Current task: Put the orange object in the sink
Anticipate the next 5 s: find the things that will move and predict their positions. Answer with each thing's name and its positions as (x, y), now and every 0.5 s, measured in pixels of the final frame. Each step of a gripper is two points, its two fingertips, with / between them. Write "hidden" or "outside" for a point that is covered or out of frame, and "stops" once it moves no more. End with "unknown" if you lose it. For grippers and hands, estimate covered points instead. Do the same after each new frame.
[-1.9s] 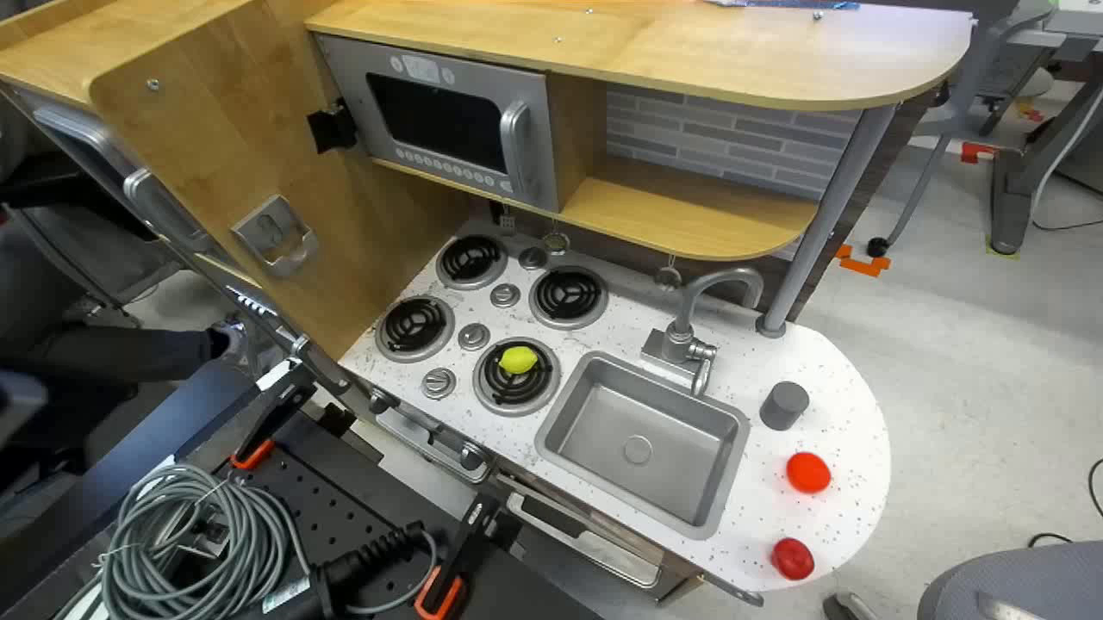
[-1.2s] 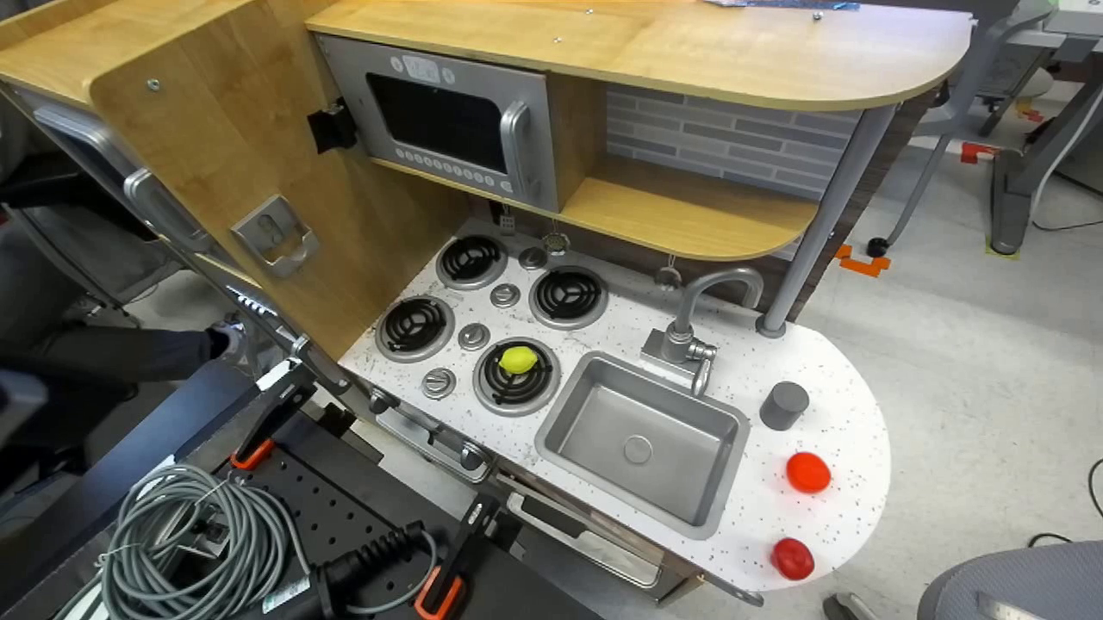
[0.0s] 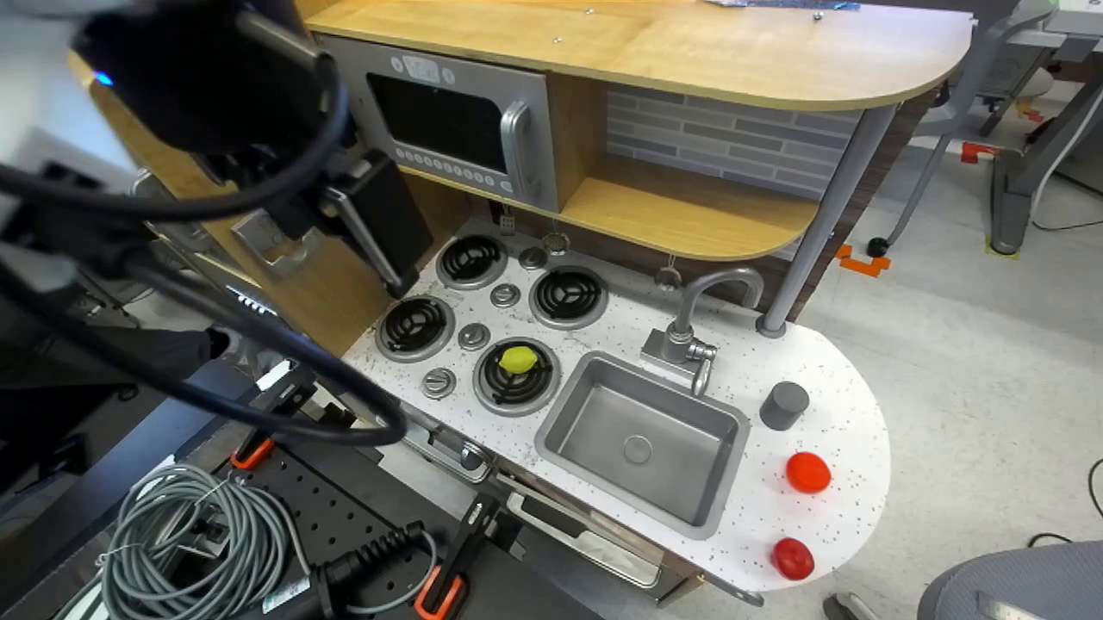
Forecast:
robot gripper: outside outside outside (758, 386)/(889, 467) (809, 420)/(930, 504) (787, 421)/(883, 492) (778, 433)/(865, 501) (770, 438)/(851, 501) (765, 440)/(840, 498) (764, 443)/(821, 485) (752, 442)/(789, 464)

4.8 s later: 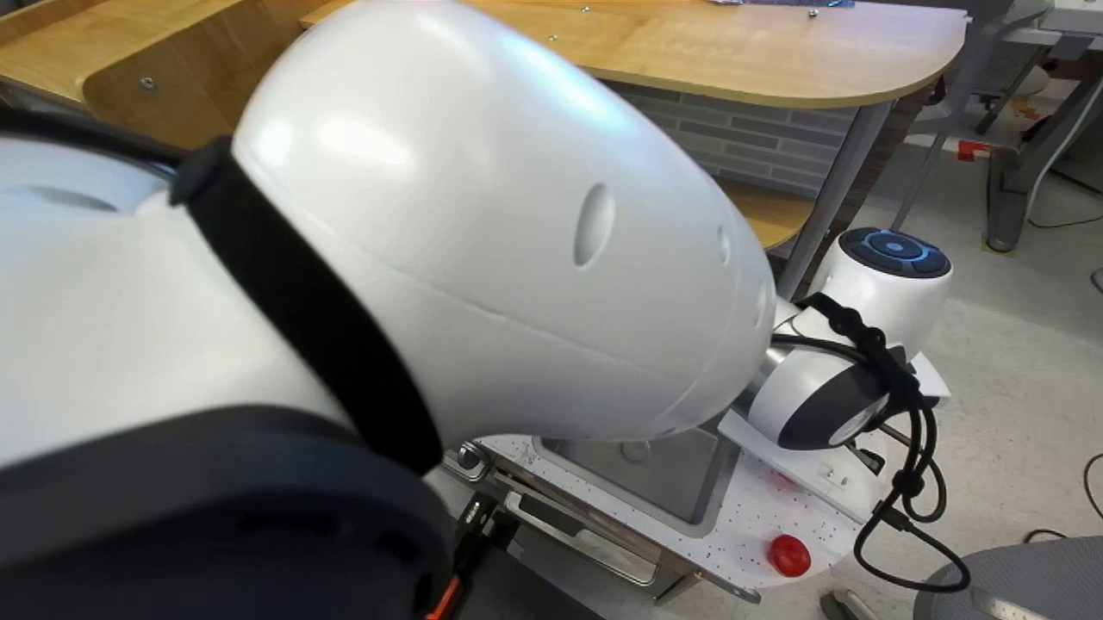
orange round object: hidden hidden hidden (681, 417) hidden hidden hidden (598, 431) (604, 437) stops
robot gripper: (767, 446)/(803, 470) (729, 435)/(767, 454) (691, 424)/(730, 437) (637, 413)/(678, 422) (549, 400)/(589, 412) (537, 391)/(577, 403) (549, 409)/(588, 422) (579, 426)/(617, 437) (586, 437)/(623, 445) (587, 436)/(628, 443) (588, 433)/(640, 440)

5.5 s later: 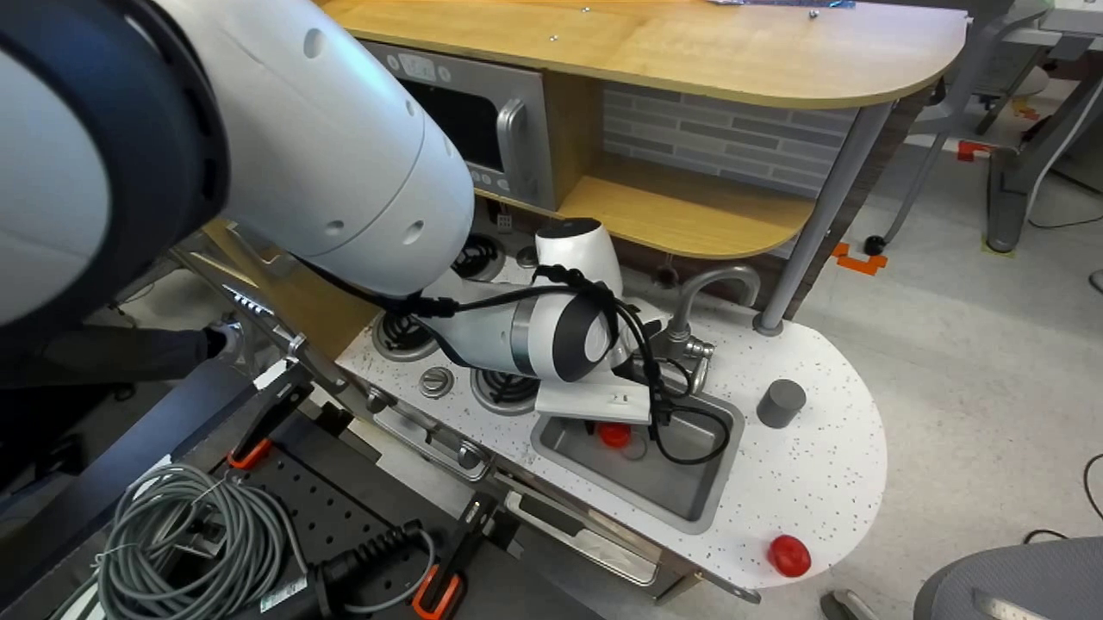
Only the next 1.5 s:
robot gripper: (589, 431)/(651, 437) (576, 407)/(644, 427) (573, 439)/(652, 481) (553, 486)/(639, 551)

